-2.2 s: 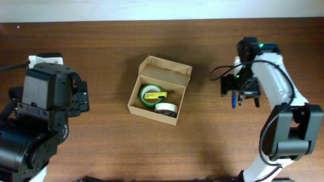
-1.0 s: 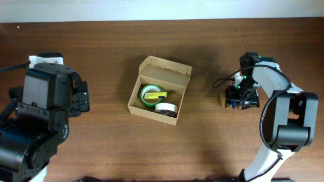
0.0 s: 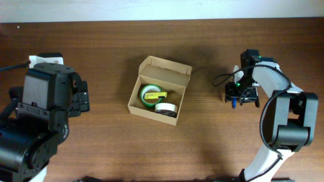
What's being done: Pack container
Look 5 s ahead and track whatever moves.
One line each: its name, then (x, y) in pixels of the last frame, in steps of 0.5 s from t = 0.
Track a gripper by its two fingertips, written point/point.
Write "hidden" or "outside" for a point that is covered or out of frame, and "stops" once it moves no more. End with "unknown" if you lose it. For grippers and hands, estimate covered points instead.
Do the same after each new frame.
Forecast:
blue pen: (234, 94) (234, 94) (235, 94) (235, 94) (239, 73) hidden hidden (152, 100) (157, 98) (156, 104) hidden
robot's left gripper: (31, 92)/(75, 88) (31, 92)/(75, 88) (31, 92)/(75, 88) (31, 92)/(75, 88) (31, 93)/(75, 88) (29, 92)/(73, 87) (7, 109)/(55, 98) (3, 113)/(53, 101) stops
robot's right gripper: (227, 101)/(240, 102) (230, 102)/(238, 102) (232, 102)/(237, 102) (234, 104)/(234, 104) (237, 95)/(237, 95) (204, 71)/(204, 71) (159, 97)/(159, 97) (157, 104)/(157, 104) (166, 102)/(166, 102) (163, 109)/(163, 109) (159, 115)/(165, 106)

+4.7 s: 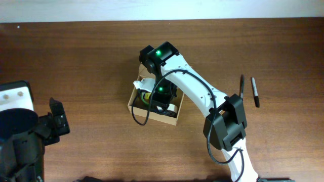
dark grey pen: (241, 90) (241, 90) (241, 90) (241, 90) (241, 90) (241, 90) (241, 90) (241, 90) (239, 89) (243, 83) hidden
robot's left gripper: (3, 113)/(53, 101) (3, 113)/(53, 101) (3, 113)/(53, 101) (7, 109)/(56, 99) (14, 108)/(61, 99) stops
robot's right gripper: (160, 114)/(164, 106) (160, 114)/(166, 104) (190, 53)/(205, 48) (242, 66)/(259, 68) (237, 100)/(252, 101) (235, 97)/(247, 98) (233, 93)/(245, 94) (233, 98)/(243, 99) (238, 98)/(238, 98) (242, 92)/(242, 92) (222, 60)/(223, 60)

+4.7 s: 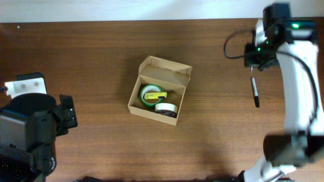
dark grey pen: (253, 55) hidden hidden hidden (162, 84) hidden hidden hidden (160, 110) stops
white tape roll: (166, 110) (166, 110) (166, 110) (166, 110) (166, 110) (166, 110) (165, 112) (162, 117) stops
robot's right gripper: (250, 61)/(251, 61) (176, 87)/(176, 87) (152, 120)/(152, 120) (165, 103)/(165, 103) (174, 93)/(174, 92) (177, 95)/(177, 94) (168, 109)/(169, 108) (164, 116)/(176, 100) (164, 106)/(175, 90) (167, 68)/(188, 52) (241, 39)/(272, 44)

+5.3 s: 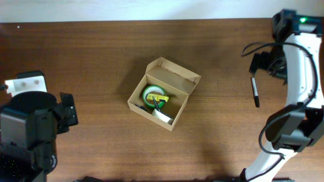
robot's right gripper: (255, 74)/(283, 81) (248, 86)/(274, 89) (249, 88)/(273, 88) (251, 88)/(273, 88) (247, 101)/(267, 101) (249, 101)/(264, 101) (252, 101)/(261, 101) (255, 101)/(258, 101) stops

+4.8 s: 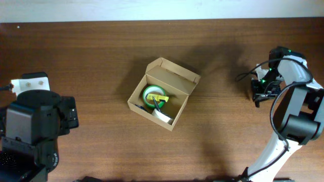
grey marker with black cap: (255, 92) (254, 93) (254, 93) (254, 93) (254, 93) (254, 93) (254, 93) (254, 93) (253, 92) (252, 91) (257, 77)
robot's right gripper: (254, 100)/(258, 100) (255, 101)/(256, 101) (256, 100)/(256, 100) (256, 99)/(256, 99) (257, 88)/(261, 88) (253, 89)/(263, 90) (249, 97)/(258, 98) (248, 97)/(256, 98) (252, 97)/(253, 97) (251, 97)/(251, 97) (255, 85)/(255, 85)

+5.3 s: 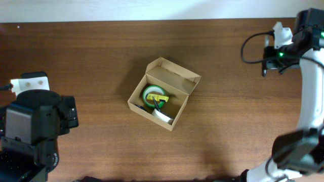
grey marker with black cap: (265, 56) (215, 66) hidden hidden hidden (169, 104) stops
robot's left gripper: (16, 108)/(62, 100) (16, 108)/(62, 100) (16, 108)/(62, 100) (16, 108)/(62, 100) (16, 108)/(62, 100) (16, 108)/(62, 100) (16, 103)/(62, 94) (50, 84)/(88, 81) (88, 85)/(117, 86) (97, 91)/(122, 90) (111, 100)/(134, 98)
robot's right gripper: (264, 63)/(264, 63) (217, 73)/(217, 73) (175, 96)/(175, 96) (169, 102)/(170, 101) (167, 110)/(178, 98) (167, 79)/(171, 74) (165, 87)/(165, 87) (201, 62)/(216, 59) (230, 61)/(273, 56) (235, 62)/(279, 58) (236, 65)/(280, 60)

